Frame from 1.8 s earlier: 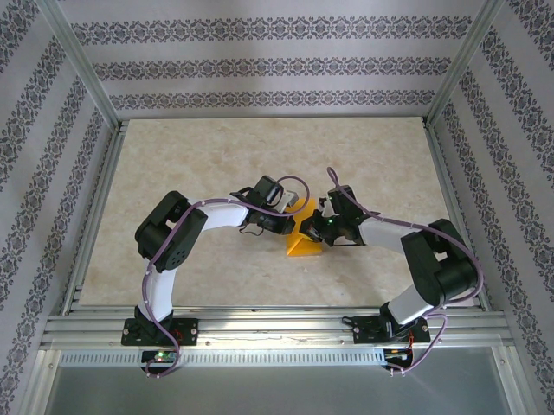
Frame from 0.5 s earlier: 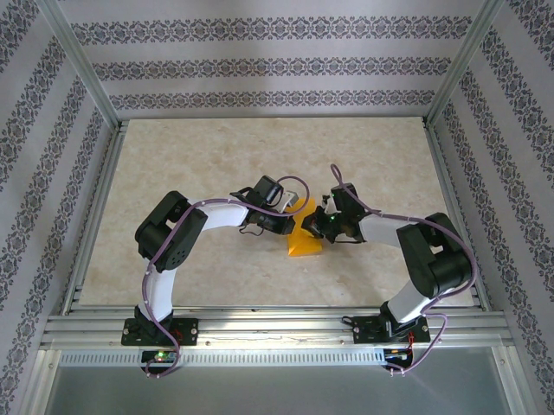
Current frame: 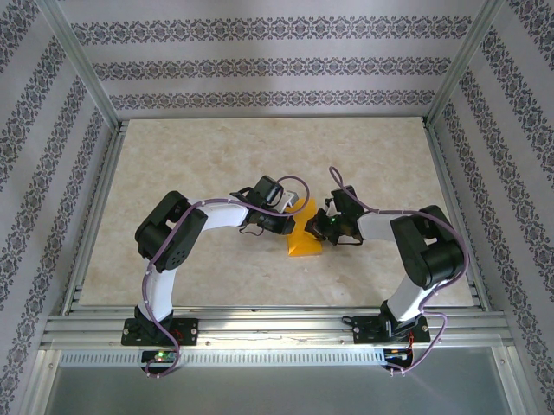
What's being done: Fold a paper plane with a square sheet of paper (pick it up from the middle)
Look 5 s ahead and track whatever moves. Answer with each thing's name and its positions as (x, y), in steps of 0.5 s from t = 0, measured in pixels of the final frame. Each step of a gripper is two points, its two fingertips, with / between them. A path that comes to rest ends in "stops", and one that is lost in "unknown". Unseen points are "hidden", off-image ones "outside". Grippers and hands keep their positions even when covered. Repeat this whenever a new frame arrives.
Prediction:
robot's left gripper: (292, 228)/(292, 229) (292, 229)/(292, 229) (292, 229)/(292, 229) (292, 229)/(292, 229) (292, 229)/(292, 229) (291, 228)/(294, 229) (288, 219)/(295, 220) (298, 233)/(298, 233) (304, 242)/(305, 242) (302, 246)/(302, 246) (297, 252)/(297, 252)
robot's right gripper: (305, 231)/(305, 231) (309, 225)/(309, 225) (314, 224)/(314, 224) (308, 220)/(308, 220) (301, 230)/(301, 230) stops

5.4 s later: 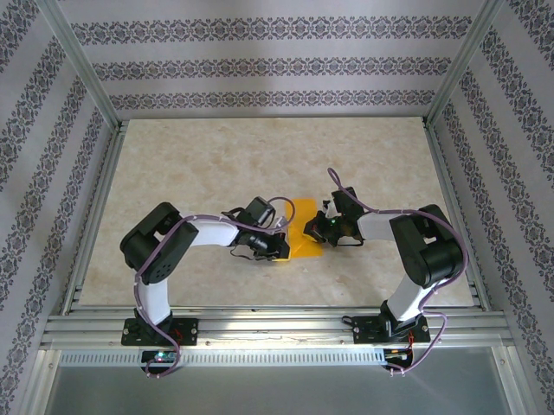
orange sheet of paper: (303, 227) (303, 228) (303, 229) (300, 233) (296, 236) stops
robot's left gripper: (289, 258)/(289, 258) (297, 242)/(297, 242) (302, 243)/(302, 243) (294, 252)/(294, 252) (292, 255)/(292, 255) (292, 255)/(292, 255) (292, 255)/(292, 255) (291, 256)/(291, 256) (303, 239)/(303, 239) (303, 248)/(303, 248) (299, 252)/(299, 252)
robot's right gripper: (304, 234)/(304, 234) (305, 234)/(305, 234) (305, 234)/(305, 234) (304, 234)/(304, 234) (296, 243)/(296, 243) (307, 233)/(307, 233) (304, 226)/(304, 226) (303, 237)/(303, 237) stops

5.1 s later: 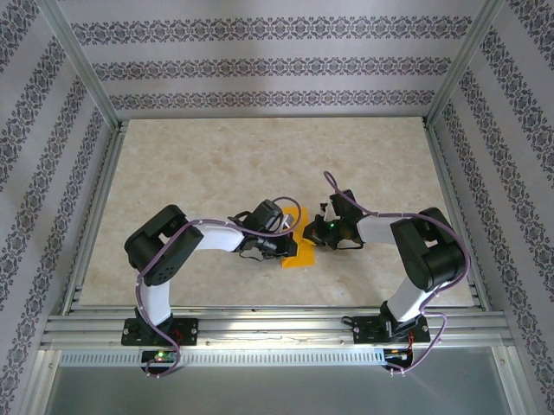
robot's left gripper: (297, 254)/(297, 254) (285, 265)/(285, 265) (284, 258)/(284, 258) (289, 259)/(289, 259) (288, 260)/(288, 260) (288, 259)/(288, 259) (288, 259)/(288, 259) (290, 248)/(291, 248) stops
robot's right gripper: (303, 237)/(303, 237) (303, 237)/(303, 237) (303, 237)/(303, 237) (304, 237)/(304, 237) (293, 246)/(293, 246) (298, 245)/(298, 245) (308, 234)/(308, 234) (311, 234)/(312, 235) (307, 254)/(310, 256) (306, 258)/(310, 262) (303, 254)/(308, 258)

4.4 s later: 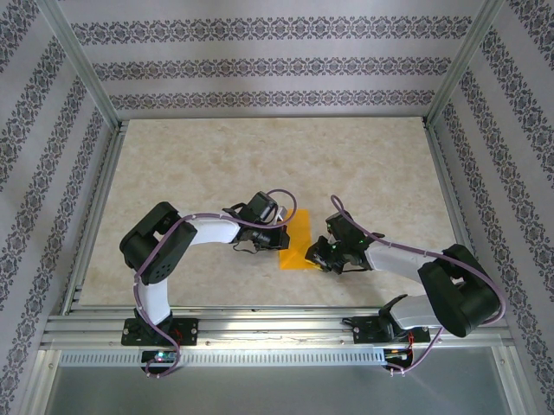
orange sheet of paper: (295, 239) (295, 238) (295, 236) (295, 237) (295, 238) (296, 238) (296, 239) (314, 234) (331, 229) (315, 232) (293, 234)
robot's left gripper: (288, 246)/(288, 246) (288, 246)/(288, 246) (289, 247)/(289, 247) (289, 247)/(289, 247) (289, 246)/(289, 246) (289, 246)/(289, 246) (288, 235)/(291, 235) (250, 218)/(266, 222) (202, 209)/(231, 205) (178, 215)/(206, 207) (186, 217)/(209, 211)
robot's right gripper: (307, 259)/(310, 262) (304, 255)/(309, 259) (295, 241)/(301, 247) (298, 235)/(305, 242) (301, 230)/(307, 237) (302, 229)/(305, 232) (304, 229)/(304, 229) (332, 202)/(332, 202) (344, 201)/(344, 201) (304, 221)/(304, 221) (268, 230)/(279, 228)

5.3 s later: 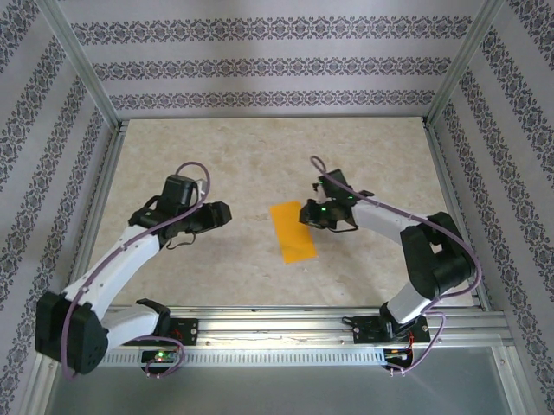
robot's left gripper: (214, 220)/(229, 215) (245, 228)/(258, 223) (262, 229)/(273, 224) (275, 228)/(284, 223) (276, 232)/(286, 227) (277, 234)/(284, 229) (277, 234)/(283, 230) (277, 234)/(282, 231) (278, 234)/(281, 231) (281, 233)/(283, 232) (279, 229)/(279, 229)
robot's right gripper: (300, 220)/(303, 221) (304, 233)/(304, 233) (305, 234)/(306, 235) (305, 234)/(306, 235) (305, 234)/(306, 235) (305, 234)/(306, 235) (305, 234)/(306, 235) (306, 234)/(307, 235) stops

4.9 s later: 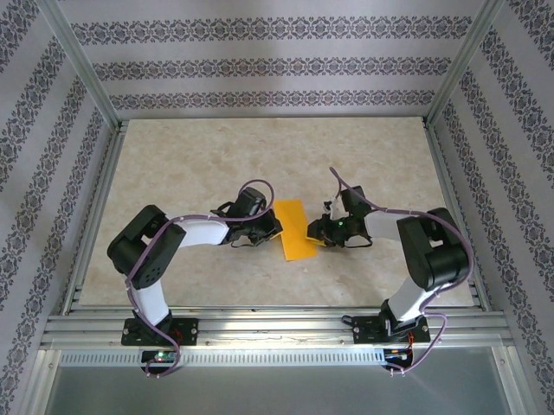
orange sheet of paper: (294, 230) (290, 230) (286, 230) (283, 230) (283, 230) (280, 229) (274, 229) (271, 235) stops
robot's left gripper: (281, 230)/(281, 230) (273, 234)/(273, 234) (271, 232)/(271, 232) (271, 232)/(271, 232) (272, 231)/(272, 231) (271, 230)/(272, 229) (243, 226)/(253, 216) (255, 207)/(261, 202) (266, 215)/(270, 213) (267, 222)/(270, 220) (267, 222)/(270, 221)
robot's right gripper: (306, 236)/(310, 238) (289, 244)/(296, 238) (277, 269)/(281, 258) (279, 263)/(284, 252) (280, 257)/(282, 251) (281, 252)/(281, 252) (277, 249)/(277, 249) (266, 253)/(266, 253) (266, 251)/(266, 251) (270, 248)/(270, 248) (274, 245)/(274, 245)

